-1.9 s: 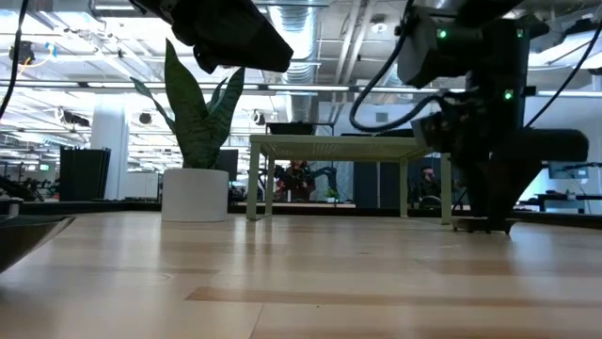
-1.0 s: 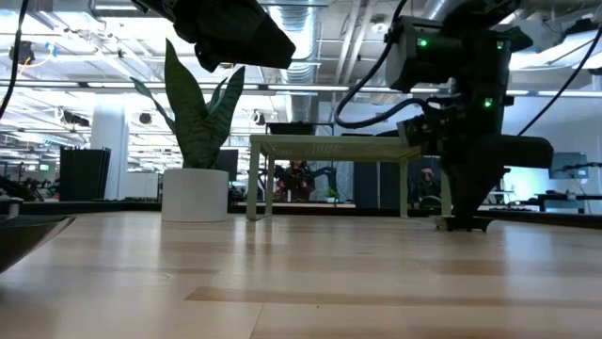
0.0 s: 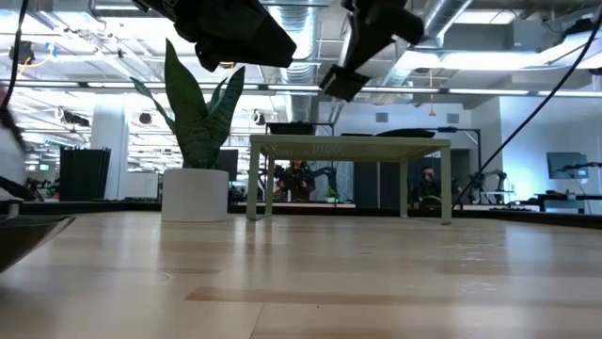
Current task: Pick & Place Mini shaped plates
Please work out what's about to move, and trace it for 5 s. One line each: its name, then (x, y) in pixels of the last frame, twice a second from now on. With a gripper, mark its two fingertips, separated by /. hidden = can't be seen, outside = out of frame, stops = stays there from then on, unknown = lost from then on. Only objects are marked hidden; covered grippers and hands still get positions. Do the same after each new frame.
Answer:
small dark rectangular plate: (343, 83) (359, 118) (356, 118) (357, 135) (357, 135) (357, 135) (357, 135) (357, 135) (357, 135) hidden hidden
robot's left gripper: (292, 62)/(295, 52) (292, 62)/(295, 52) (292, 62)/(295, 52) (292, 62)/(295, 52) (292, 62)/(295, 51) (292, 63)/(297, 44) (92, 136)/(88, 109) outside outside outside outside
robot's right gripper: (347, 76)/(347, 75) (358, 109)/(358, 109) (355, 108)/(355, 108) (354, 110)/(354, 108) (375, 55)/(372, 57) (418, 80)/(412, 85) (386, 79)/(379, 83) (334, 69)/(318, 79) (283, 101)/(254, 102) (291, 125)/(253, 118) (283, 133)/(252, 129)

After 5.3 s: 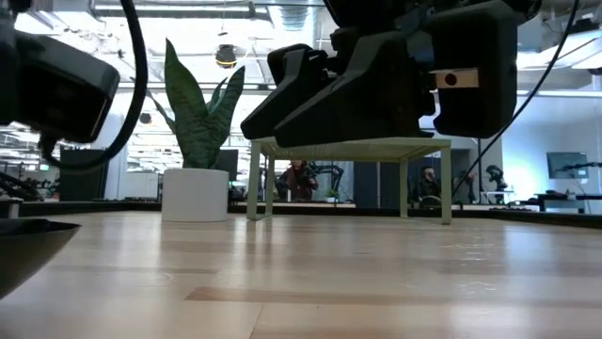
dark leaf-shaped plate: (9, 254) (82, 167) (155, 80) (199, 83) (212, 87) (279, 58) (346, 29) (393, 61) (406, 109) (399, 120) (402, 127)
robot's left gripper: outside outside (163, 147)/(163, 145) (186, 140)/(186, 138) (206, 160)/(211, 137) (273, 108)/(275, 79) outside (287, 4)/outside stops
robot's right gripper: (282, 133)/(252, 129) (283, 132)/(252, 126) (322, 89)/(273, 74) (285, 98)/(259, 84) (272, 100)/(271, 99) (308, 103)/(308, 103) (368, 22)/(368, 22) (409, 66)/(409, 65) (399, 102)/(399, 102) (394, 122)/(394, 122) (404, 124)/(404, 123)

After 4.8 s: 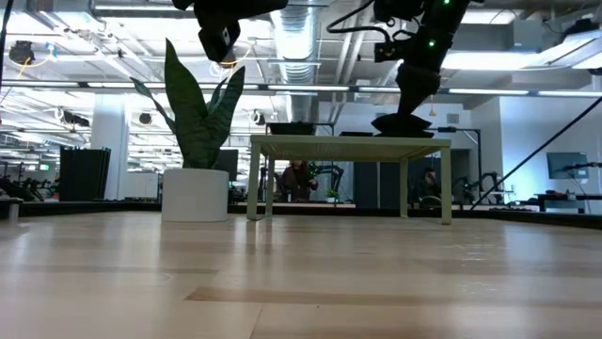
robot's left gripper: (287, 2)/outside (287, 1)/outside (300, 13)/outside (153, 120)/(151, 105) outside outside outside outside outside (2, 131)/(2, 130) (233, 111)/(233, 110)
robot's right gripper: (397, 121)/(397, 121) (401, 121)/(402, 119) (391, 39)/(389, 39) (364, 50)/(359, 52) (351, 52)/(347, 55) (347, 57)/(343, 59) (340, 68)/(338, 69) (340, 69)/(338, 71) (340, 64)/(338, 66) (335, 44)/(332, 47) outside

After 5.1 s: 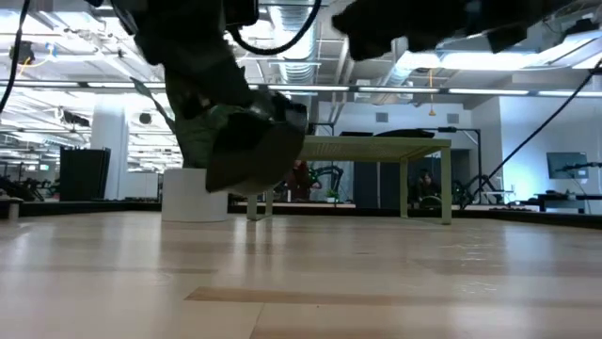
dark leaf-shaped plate: (257, 147) (261, 144) (265, 142) (275, 141) (321, 145) (388, 74) (402, 76) (401, 101) (400, 126) (403, 129) (404, 133)
robot's left gripper: (248, 107)/(248, 106) (255, 99)/(255, 98) (259, 106)/(259, 105) (267, 111)/(267, 110) (277, 108)/(277, 103) (278, 108)/(278, 104) (281, 109)/(281, 105) (288, 115)/(289, 111) stops
robot's right gripper: (355, 10)/(338, 18) (304, 67)/(283, 82) (280, 97)/(274, 100) (283, 114)/(283, 114) (312, 134)/(312, 134) (395, 56)/(395, 56) (425, 53)/(425, 53) (412, 82)/(412, 82) (404, 114)/(404, 114) (407, 122)/(405, 121) (410, 116)/(405, 110)

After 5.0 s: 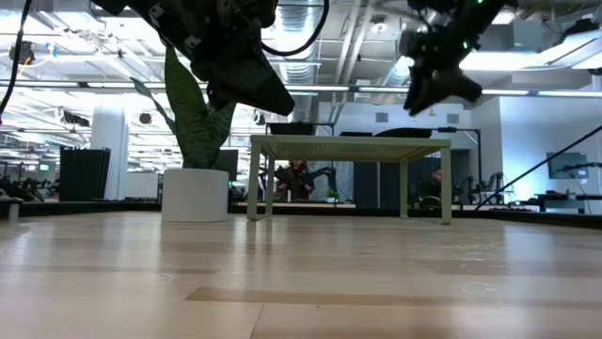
robot's left gripper: (291, 113)/(292, 109) (260, 25)/(260, 21) (173, 48)/(172, 44) (143, 48)/(139, 43) (144, 50)/(139, 46) (146, 62)/(141, 59) stops
robot's right gripper: (410, 116)/(405, 110) (484, 13)/(474, 21) (529, 20)/(513, 31) (502, 44)/(491, 54) (490, 72)/(481, 80) stops

